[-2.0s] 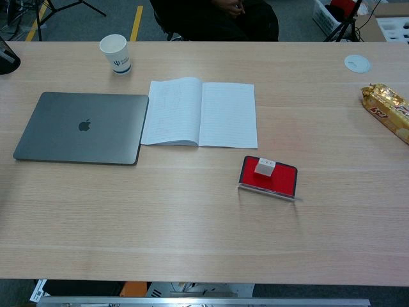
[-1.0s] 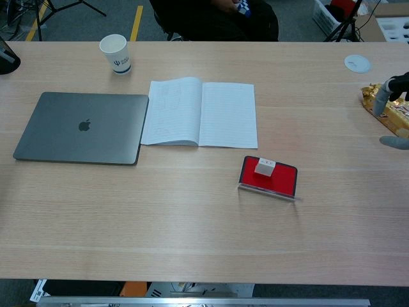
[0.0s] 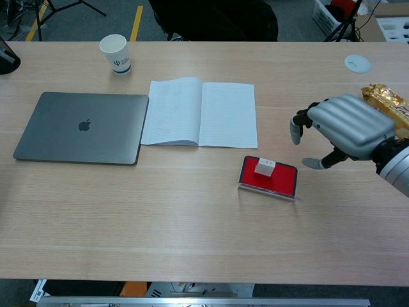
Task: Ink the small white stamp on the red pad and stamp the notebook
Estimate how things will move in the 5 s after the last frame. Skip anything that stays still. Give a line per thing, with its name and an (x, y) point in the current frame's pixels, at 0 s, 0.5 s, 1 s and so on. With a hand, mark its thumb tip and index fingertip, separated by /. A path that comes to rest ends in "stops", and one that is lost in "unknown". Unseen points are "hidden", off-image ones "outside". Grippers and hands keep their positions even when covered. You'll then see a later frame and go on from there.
blue and white twist puzzle: hidden (185, 26) (157, 38) (238, 4) (238, 9) (239, 10) (239, 11) (235, 13) (221, 13) (213, 16) (207, 26)
right robot hand: (304, 162)/(297, 143) (282, 168)/(274, 152) (270, 173)/(262, 155) (268, 170)/(261, 153) (270, 173)/(264, 157) (271, 174)/(266, 161) (270, 171)/(266, 161) (269, 171)/(264, 159) (265, 169)/(261, 157) (266, 169)/(266, 159) (271, 170)/(273, 160)
human hand on the left: outside (185, 18)/(176, 31) (160, 34)/(150, 36) (232, 2)/(230, 8) (235, 4)/(233, 13) (236, 4)/(234, 13) (235, 5)/(234, 14) (234, 5)/(230, 16) (217, 11)/(219, 19) (210, 10)/(210, 21) (204, 17)/(201, 30)
human hand on the right: outside outside outside outside outside outside (245, 1)/(250, 8) (244, 2)/(246, 9) (225, 6)/(231, 15) (216, 10)/(222, 21) (209, 20)/(217, 27)

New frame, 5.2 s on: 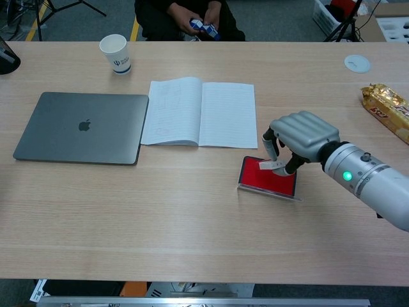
small white stamp: (270, 166) (278, 166) (280, 165) (282, 163) (281, 164) (278, 169) (277, 173) (278, 173) (274, 153) (264, 133) (253, 130)
blue and white twist puzzle: (205, 29) (199, 31) (194, 31) (192, 27) (187, 26) stops
right robot hand: (273, 170)/(275, 160) (282, 171)/(283, 161) (284, 169)/(284, 159) (286, 165)/(284, 154) (284, 165)/(283, 155) (282, 170)/(280, 160) (281, 174)/(279, 164) (281, 174)/(279, 164) (279, 155)/(277, 144) (268, 135)/(267, 124) (256, 131)/(255, 120)
human hand on the left: (201, 20)/(197, 33) (196, 23)/(192, 36) (192, 23)/(187, 35) (188, 21)/(184, 32) (183, 22)/(182, 30) (182, 21)/(182, 30) (183, 21)/(182, 30) (186, 23)/(182, 33) (185, 22)/(181, 32) (183, 19)/(181, 29) (183, 19)/(180, 29)
human hand on the right: (207, 23)/(215, 29) (201, 26)/(210, 33) (196, 26)/(206, 33) (193, 21)/(203, 29) (191, 21)/(199, 30) (190, 22)/(198, 31) (189, 21)/(196, 31) (189, 24)/(197, 35) (188, 24)/(197, 34) (188, 21)/(195, 33) (187, 21)/(194, 33)

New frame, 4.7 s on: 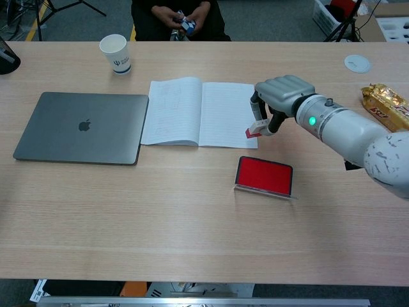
small white stamp: (257, 129) (250, 130) (244, 131) (241, 132) (240, 132) (242, 126) (243, 117) (241, 121) stops
blue and white twist puzzle: (185, 23) (185, 28) (186, 32) stops
right robot hand: (261, 131)/(259, 120) (253, 132)/(251, 121) (246, 132)/(245, 121) (243, 133)/(241, 122) (242, 133)/(241, 122) (245, 128)/(244, 116) (246, 119)/(245, 107) (244, 123)/(243, 111) (242, 125)/(241, 112) stops
human hand on the left: (182, 17)/(180, 27) (183, 21)/(179, 31) (184, 24)/(179, 34) stops
human hand on the right: (188, 19)/(194, 31) (187, 23)/(195, 35) (187, 25)/(196, 37) (187, 26)/(197, 38) (186, 27)/(196, 38) stops

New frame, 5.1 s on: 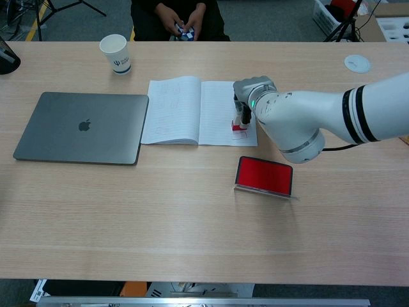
small white stamp: (240, 122) (242, 114) (263, 107) (292, 121) (300, 136) (298, 138) (298, 136) (304, 141) stops
blue and white twist puzzle: (185, 32) (185, 32) (185, 32) (185, 31) (185, 29) (184, 29) (183, 17) (192, 13) (201, 18) (214, 19) (217, 19)
right robot hand: (242, 125)/(239, 112) (244, 117)/(243, 104) (266, 111)/(265, 98) (296, 124)/(294, 112) (304, 139)/(301, 128) (301, 141)/(296, 128) (302, 136)/(295, 122) (306, 141)/(300, 132) (314, 132)/(306, 120) (380, 97)/(373, 79) outside
human hand on the left: (181, 26)/(179, 35) (181, 26)/(179, 35) (181, 26)/(179, 35) (181, 24)/(179, 33) (181, 22)/(180, 31) (180, 24)/(179, 33) (180, 12)/(181, 21) (190, 8)/(189, 17) (200, 12)/(195, 20) (212, 13)/(208, 21) (213, 14)/(210, 24)
human hand on the right: (185, 29)/(196, 38) (185, 29)/(196, 38) (185, 29)/(196, 38) (186, 28)/(196, 38) (189, 25)/(196, 36) (188, 26)/(194, 36) (189, 11)/(191, 24) (195, 8)/(202, 18) (207, 14)/(212, 23) (218, 15)/(222, 28) (223, 18)/(229, 28)

